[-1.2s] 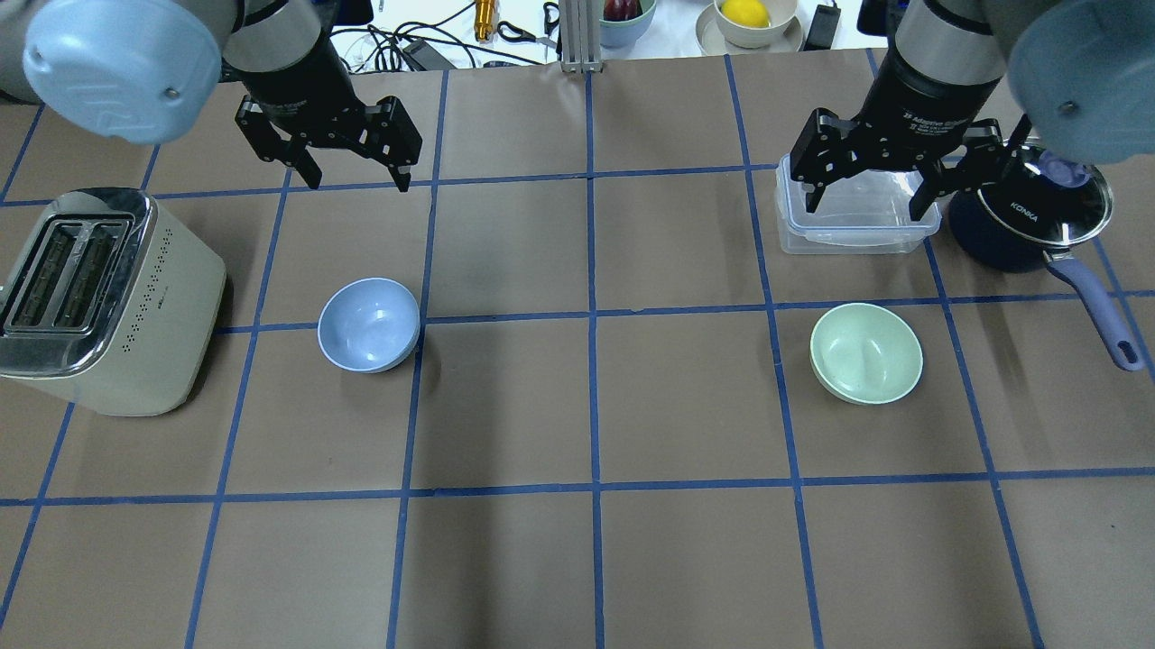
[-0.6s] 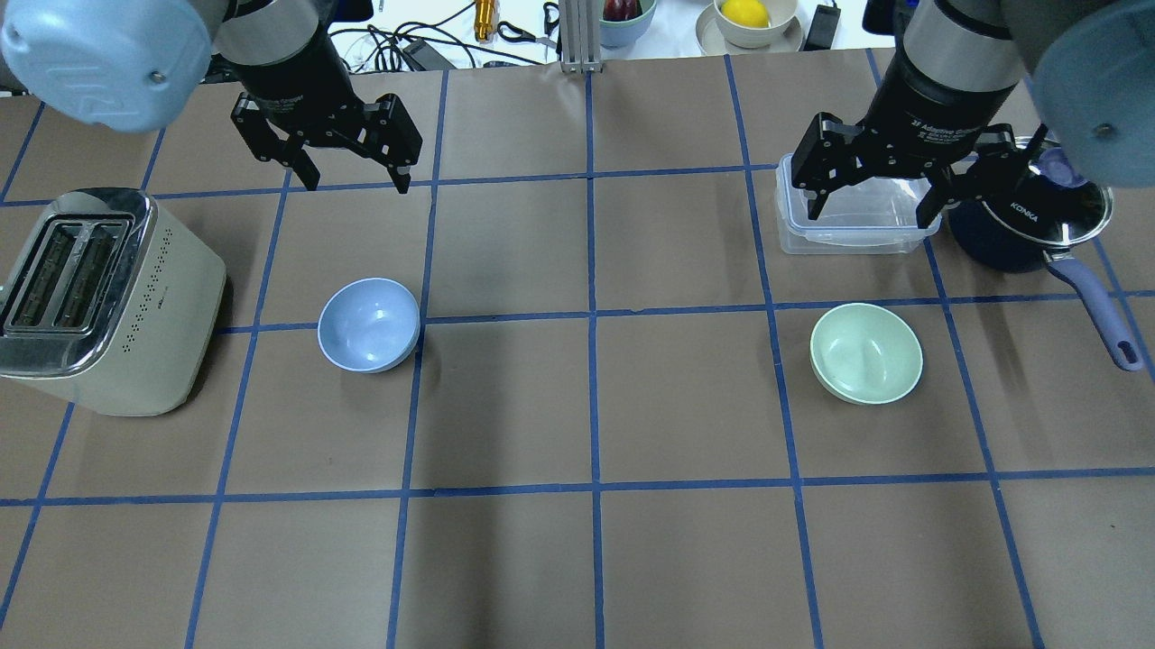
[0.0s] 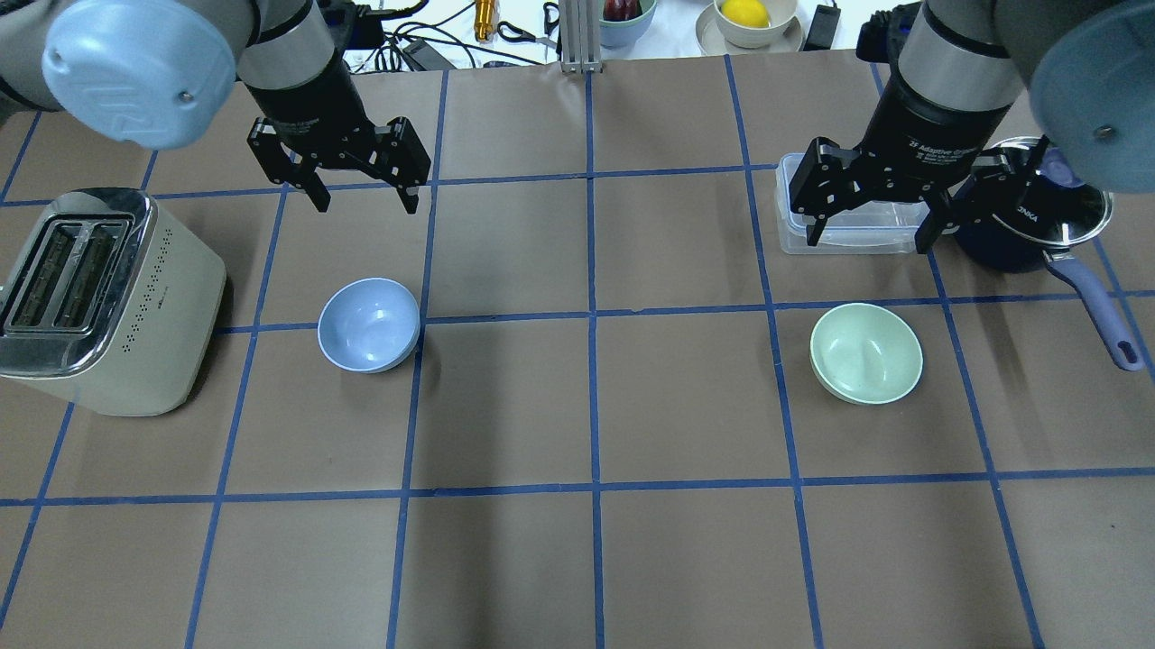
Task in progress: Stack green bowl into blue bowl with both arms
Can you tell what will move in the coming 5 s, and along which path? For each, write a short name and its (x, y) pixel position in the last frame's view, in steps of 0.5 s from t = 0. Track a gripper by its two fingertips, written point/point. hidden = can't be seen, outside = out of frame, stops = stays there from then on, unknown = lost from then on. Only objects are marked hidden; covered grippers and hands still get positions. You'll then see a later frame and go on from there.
blue bowl: (368, 324) (368, 324) (370, 325) (387, 315) (446, 287) (546, 282) (578, 296) stops
green bowl: (866, 353) (866, 353) (866, 353) (866, 353) (866, 353) (866, 353) (867, 352) (860, 323) (813, 252) (660, 252) (604, 263)
robot's left gripper: (331, 212)/(412, 212) (371, 288)/(439, 289) (390, 334)/(452, 335) (418, 326)/(441, 326) (490, 280)/(494, 280) (606, 272)/(609, 271) (626, 295)/(630, 294) (560, 247)/(605, 244) (422, 188)/(493, 186) (300, 187)/(383, 186) (274, 202)/(362, 200)
robot's right gripper: (813, 239)/(912, 247) (813, 241)/(913, 249) (838, 237)/(933, 244) (911, 237)/(997, 242) (912, 281)/(987, 285) (888, 334)/(954, 336) (889, 358)/(924, 359) (912, 338)/(915, 338) (858, 263)/(861, 264) (700, 260)/(703, 261) (640, 288)/(643, 288)

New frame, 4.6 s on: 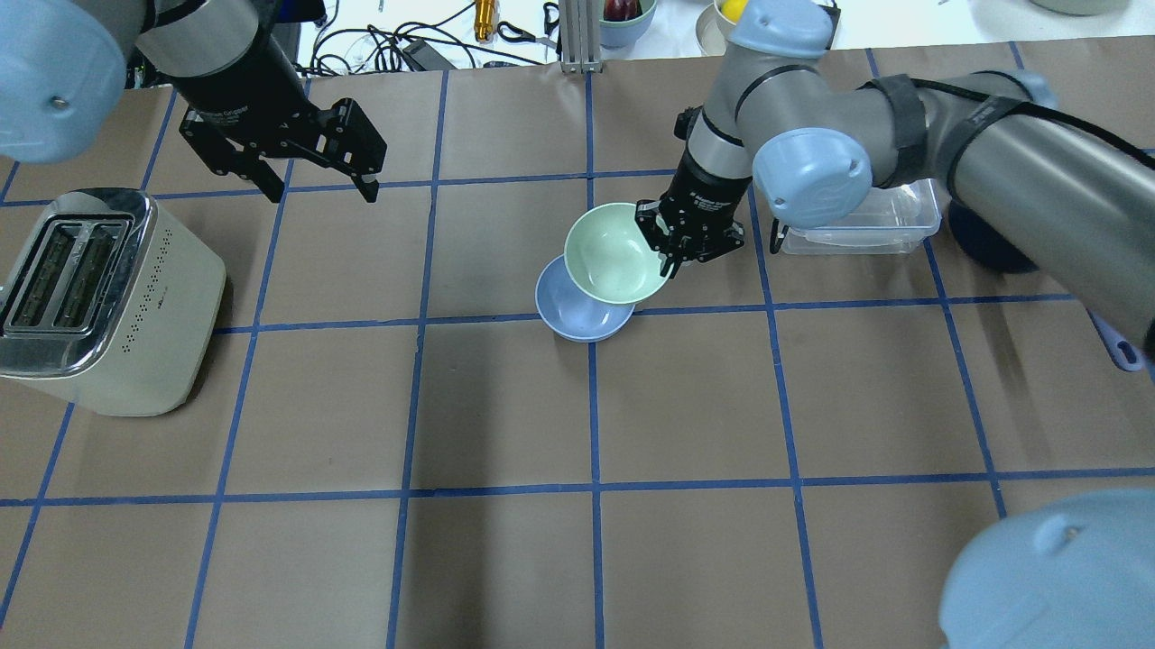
green bowl: (615, 252) (599, 267) (588, 286) stops
robot's left gripper: (287, 196)/(373, 195) (269, 201)/(357, 201) (259, 194)/(350, 194) (263, 183)/(354, 182) stops
robot's right gripper: (670, 269)/(673, 270) (635, 292)/(638, 293) (623, 275)/(646, 281) (662, 228)/(731, 246) (761, 222)/(847, 231) (781, 240)/(875, 248) stops

